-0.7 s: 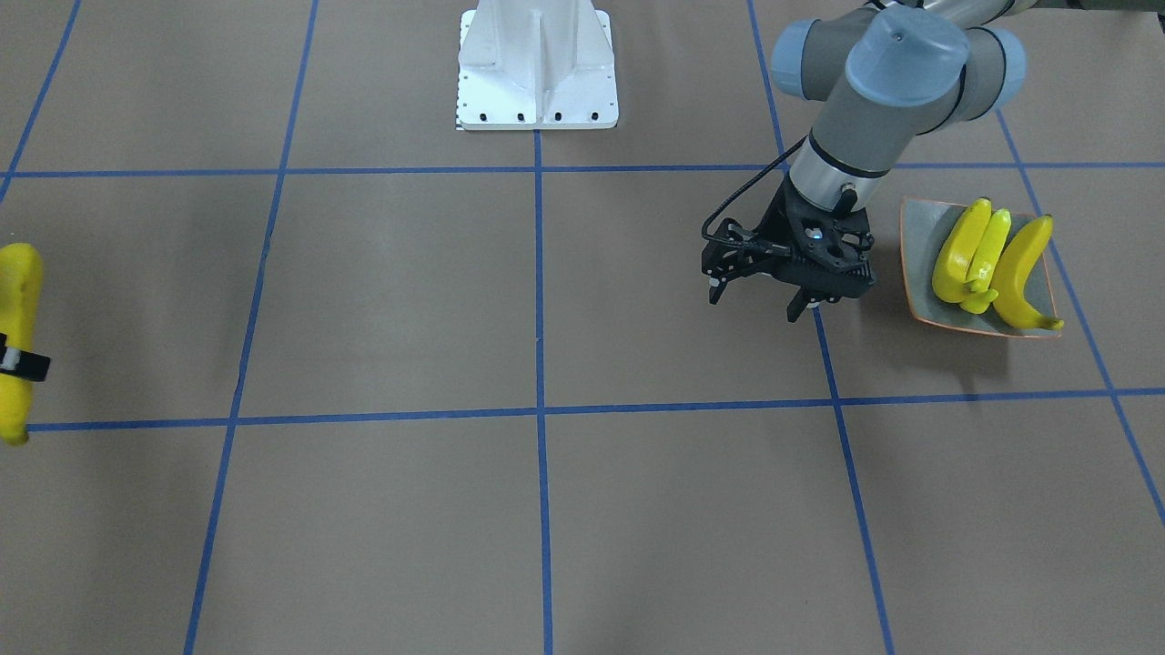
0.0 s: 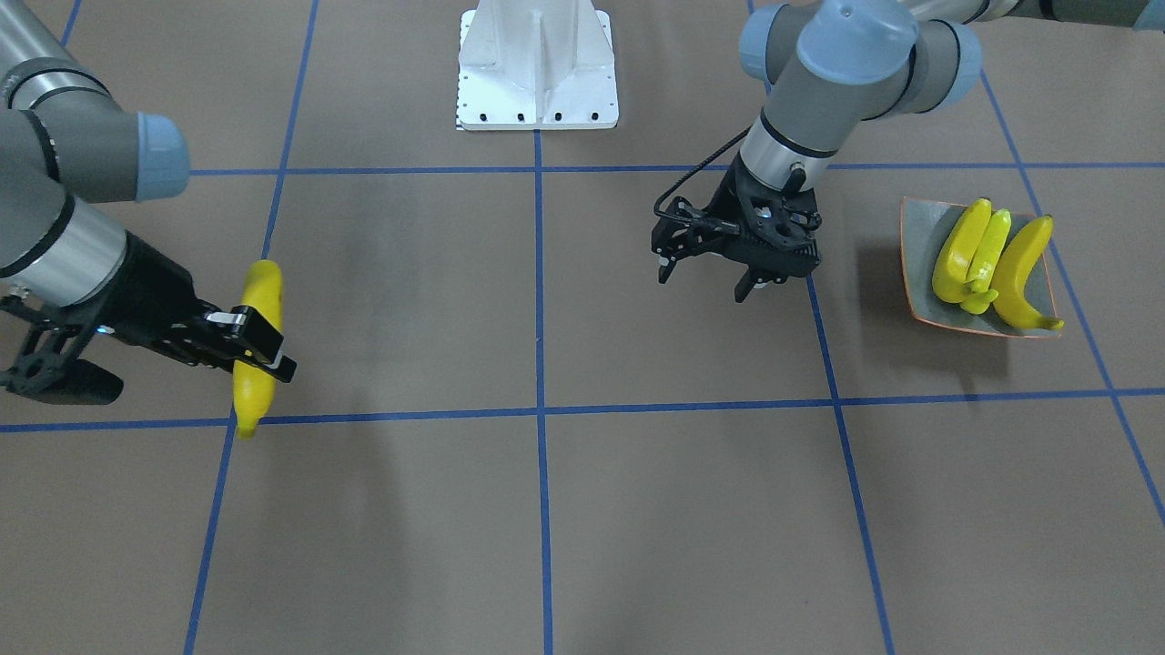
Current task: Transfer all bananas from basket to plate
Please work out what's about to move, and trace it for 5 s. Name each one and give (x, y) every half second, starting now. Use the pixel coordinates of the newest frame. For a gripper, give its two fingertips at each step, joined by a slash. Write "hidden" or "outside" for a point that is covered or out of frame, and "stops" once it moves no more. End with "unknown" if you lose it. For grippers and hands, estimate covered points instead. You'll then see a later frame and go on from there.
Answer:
yellow banana: (259, 346) (364, 314) (469, 283) (506, 267) (527, 264) (564, 275) (602, 287) (727, 291) (887, 280) (945, 254) (970, 249)
robot's left gripper: (735, 298)/(665, 280) (633, 256)/(567, 222) (572, 236)/(507, 192) (552, 246)/(486, 202) (547, 252)/(492, 216) (535, 253)/(503, 233) (561, 260)/(530, 241) (743, 290)/(715, 269) (929, 267)/(905, 241) (971, 251)/(951, 224) (997, 266)/(982, 239)
robot's right gripper: (289, 372)/(257, 373) (410, 349)/(382, 347) (496, 317)/(471, 310) (534, 296)/(509, 289) (537, 286)/(512, 281) (541, 276)/(514, 272) (498, 261)/(455, 262) (410, 288)/(371, 289) (361, 310)/(320, 313) (354, 320)/(312, 322) (353, 327)/(312, 328)

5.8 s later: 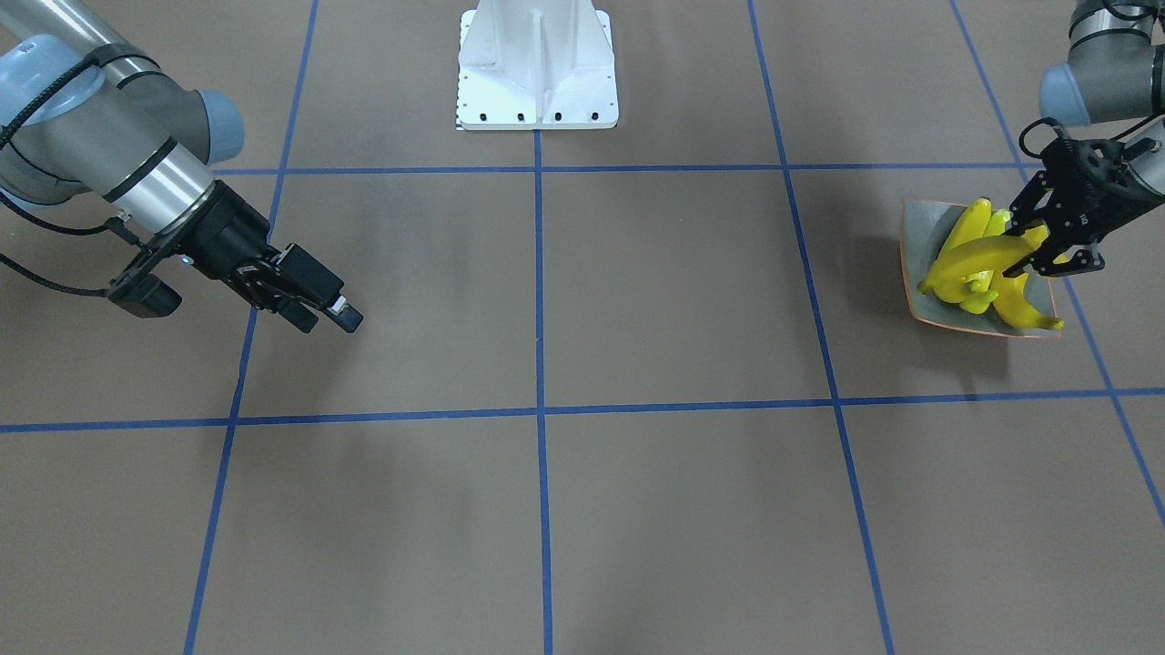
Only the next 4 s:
robot's left gripper: (1003, 275)/(992, 249) (1006, 282)/(995, 255) (1019, 291)/(995, 236) (1014, 284)/(976, 228) (1029, 301)/(970, 254) (1070, 344)/(994, 312) (1113, 334)/(1033, 314) (1146, 315)/(1066, 300) (1149, 302)/(1072, 293)
robot's right gripper: (357, 326)/(316, 327) (357, 322)/(316, 324) (358, 321)/(317, 323) (331, 326)/(291, 328) (191, 335)/(142, 345) (13, 351)/outside outside outside outside

